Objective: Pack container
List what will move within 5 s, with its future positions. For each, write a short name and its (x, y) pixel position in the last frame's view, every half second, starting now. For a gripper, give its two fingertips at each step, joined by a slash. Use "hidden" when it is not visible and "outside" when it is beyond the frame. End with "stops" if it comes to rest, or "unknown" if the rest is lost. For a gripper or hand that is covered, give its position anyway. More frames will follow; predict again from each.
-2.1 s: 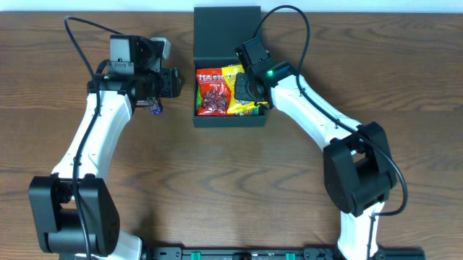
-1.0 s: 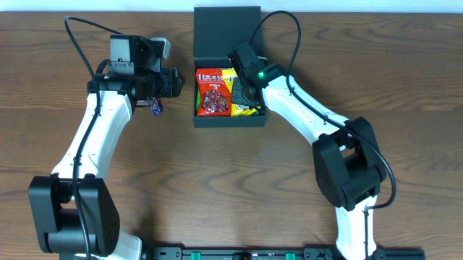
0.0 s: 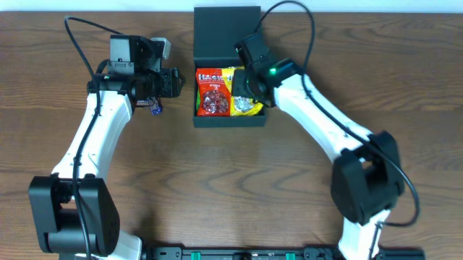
dark blue snack bar: (151, 92) (151, 92) (151, 92) (151, 92) (151, 92) (151, 92) (153, 91) (156, 91) (156, 90) (167, 84) (203, 78)
left gripper: (184, 80)/(184, 84) (184, 80)/(184, 84) (177, 81)/(174, 84) (171, 81)/(165, 84) (168, 89)/(150, 89) (166, 92)/(150, 92) (165, 91)/(151, 91) (164, 91)/(153, 91) (163, 90)/(153, 90) (174, 87)/(163, 86) (208, 84)/(198, 82)
right gripper: (237, 86)/(243, 86) (237, 82)/(242, 82) (247, 64)/(253, 64) (258, 45)/(263, 46) (278, 42)/(283, 43) (278, 44)/(283, 45) (278, 44)/(283, 45) (278, 45)/(283, 46) (279, 44)/(284, 45) (295, 41)/(300, 42) (299, 40)/(304, 41)

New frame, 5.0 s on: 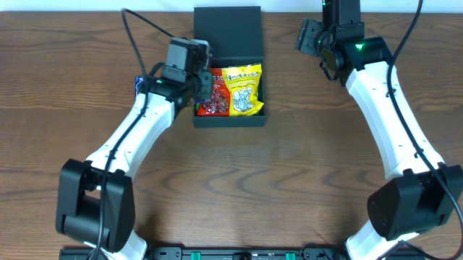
dark blue snack bar: (203, 78) (207, 89) (207, 89) (209, 90) (208, 89) (204, 89) (200, 88) stops
left gripper: (208, 84)/(198, 82) (213, 90)/(201, 88) (216, 87)/(201, 84) (219, 80)/(205, 77) (220, 87)/(210, 85) (216, 87)/(207, 85) (208, 86)/(199, 84) (186, 81)/(175, 79) (163, 77)/(150, 75) (152, 84)/(134, 84) (152, 89)/(133, 89)

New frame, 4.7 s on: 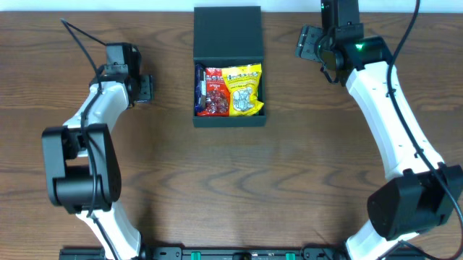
blue Eclipse gum pack: (142, 88) hidden hidden hidden hidden hidden hidden (224, 97) stops
left gripper: (151, 88)/(132, 88) (152, 90)/(134, 90) (150, 90)/(135, 90) (152, 84)/(137, 84) (173, 82)/(158, 81) (231, 84)/(217, 80) (231, 92)/(216, 88) (234, 90)/(215, 84) (209, 64)/(196, 63) (184, 38)/(178, 41) (176, 28)/(175, 32)
right gripper: (299, 45)/(304, 46) (299, 45)/(304, 47) (299, 45)/(304, 47) (302, 44)/(307, 46) (305, 43)/(311, 45) (308, 43)/(313, 44) (308, 43)/(313, 44) (307, 43)/(312, 44) (297, 40)/(301, 43) (288, 38)/(290, 42) (278, 40)/(280, 44)

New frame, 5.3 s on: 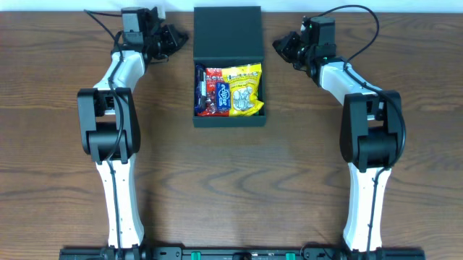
dark green box with hinged lid: (229, 67) (229, 67) (229, 66) (229, 65) (229, 72) (230, 89) stops
left gripper: (187, 35)/(186, 39) (195, 39)/(195, 43) (196, 38)/(195, 42) (193, 34)/(193, 39) (190, 34)/(190, 38) (190, 46)/(190, 49) (179, 52)/(179, 56) (169, 85)/(169, 89) (164, 152)/(163, 156) (169, 216)/(168, 220) (180, 238)/(179, 243)
right gripper: (273, 43)/(275, 47) (265, 37)/(267, 41) (264, 39)/(265, 42) (264, 36)/(265, 40) (262, 39)/(262, 43) (251, 40)/(251, 43) (274, 34)/(274, 37) (283, 13)/(284, 17) (297, 67)/(298, 72) (330, 163)/(331, 168) (322, 215)/(317, 222)

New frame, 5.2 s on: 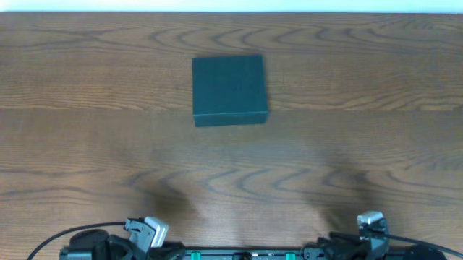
left gripper: (185, 248)/(184, 253) (178, 238)/(192, 248) (159, 210)/(192, 226) (116, 181)/(159, 185) (101, 174)/(146, 171) (105, 171)/(150, 168) (109, 173)/(155, 170) stops
right gripper: (318, 239)/(311, 247) (338, 230)/(304, 247) (339, 230)/(304, 247) (339, 230)/(304, 247) (339, 230)/(304, 247) (339, 230)/(304, 247) (339, 230)/(304, 247) (339, 230)/(304, 247) (332, 207)/(298, 229) (325, 185)/(293, 211) (319, 178)/(288, 205)

